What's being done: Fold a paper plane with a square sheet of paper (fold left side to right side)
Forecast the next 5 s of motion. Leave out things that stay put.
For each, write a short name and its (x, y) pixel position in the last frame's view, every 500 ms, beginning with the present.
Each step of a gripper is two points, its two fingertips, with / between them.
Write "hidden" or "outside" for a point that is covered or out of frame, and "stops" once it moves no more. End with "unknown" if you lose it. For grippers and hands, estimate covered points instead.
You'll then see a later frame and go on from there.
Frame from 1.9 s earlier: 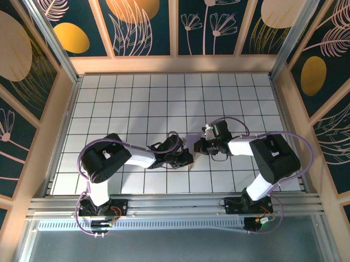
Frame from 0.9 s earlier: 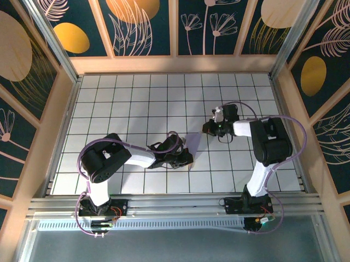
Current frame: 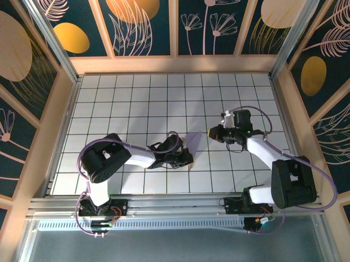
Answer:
robot's left gripper: (192, 161)/(192, 161) (192, 161)/(192, 161) (192, 161)/(192, 161) (190, 157)/(191, 156) (195, 162)/(195, 162) (194, 165)/(194, 165) (192, 167)/(192, 167) (191, 167)/(192, 167) stops
robot's right gripper: (208, 134)/(208, 134) (195, 146)/(195, 146) (192, 151)/(192, 151) stops

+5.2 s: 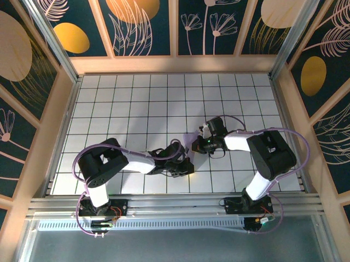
robot's left gripper: (193, 172)/(194, 172) (192, 163)/(192, 163) (196, 163)/(196, 163) (194, 164)/(194, 164) (195, 165)/(195, 165) (195, 169)/(195, 169) (193, 167)/(193, 167) (192, 163)/(192, 163) (191, 164)/(191, 164) stops

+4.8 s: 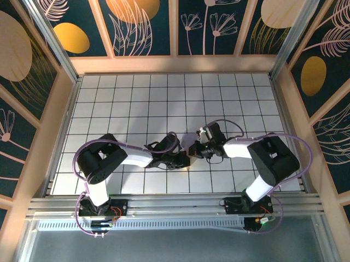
purple paper plane: (189, 146) (188, 146) (187, 146) (187, 146) (187, 145) (188, 145) (188, 143) (190, 141) (181, 139) (170, 138) (176, 139)
robot's left gripper: (189, 165)/(190, 165) (189, 164)/(189, 164) (188, 164)/(188, 164) (188, 164)/(188, 164) (186, 153)/(192, 151) (151, 135)/(162, 130) (145, 140)/(156, 135) (140, 139)/(153, 132) (134, 132)/(145, 123) (138, 135)/(147, 128) (143, 140)/(151, 135)
robot's right gripper: (188, 154)/(188, 154) (188, 151)/(188, 151) (192, 136)/(192, 136) (195, 132)/(195, 132) (204, 118)/(209, 119) (187, 137)/(196, 137) (183, 147)/(191, 146) (192, 144)/(192, 144) (193, 128)/(193, 128) (176, 137)/(176, 137) (180, 141)/(180, 141)

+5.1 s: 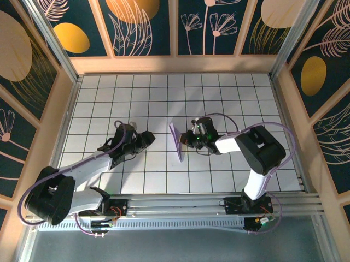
purple paper plane: (177, 139) (178, 140) (178, 140) (178, 140) (178, 140) (178, 140) (179, 140) (180, 138) (180, 127) (181, 116) (181, 108)
robot's left gripper: (146, 143)/(153, 137) (152, 142)/(159, 137) (153, 142)/(160, 137) (147, 135)/(155, 129) (144, 139)/(153, 133) (143, 140)/(152, 134) (143, 140)/(152, 134) (143, 140)/(152, 134) (141, 139)/(150, 133) (131, 135)/(144, 129) (127, 136)/(141, 130)
robot's right gripper: (180, 140)/(180, 140) (182, 140)/(183, 140) (184, 141)/(188, 142) (182, 136)/(188, 136) (176, 148)/(184, 147) (177, 146)/(182, 145) (177, 147)/(182, 146) (179, 148)/(183, 148) (181, 148)/(182, 148) (186, 122)/(186, 122) (182, 118)/(182, 118)

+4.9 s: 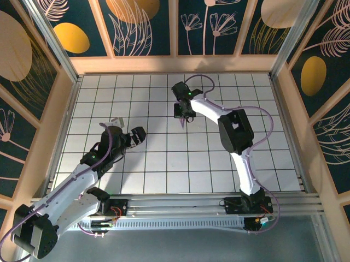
purple paper plane: (182, 107) (181, 110) (180, 111) (179, 112) stops
robot's left gripper: (127, 136)/(142, 130) (127, 137)/(142, 131) (127, 137)/(142, 131) (127, 137)/(141, 131) (127, 137)/(142, 131) (127, 136)/(143, 130) (127, 130)/(143, 123) (97, 119)/(114, 109) (82, 123)/(101, 114) (86, 122)/(105, 115) (88, 122)/(108, 116)
robot's right gripper: (182, 116)/(182, 116) (181, 119)/(182, 119) (179, 119)/(185, 119) (179, 120)/(186, 120) (178, 123)/(185, 123) (178, 122)/(185, 122) (176, 117)/(186, 117) (215, 105)/(230, 108) (238, 118)/(255, 124) (233, 120)/(250, 122) (235, 118)/(253, 119)

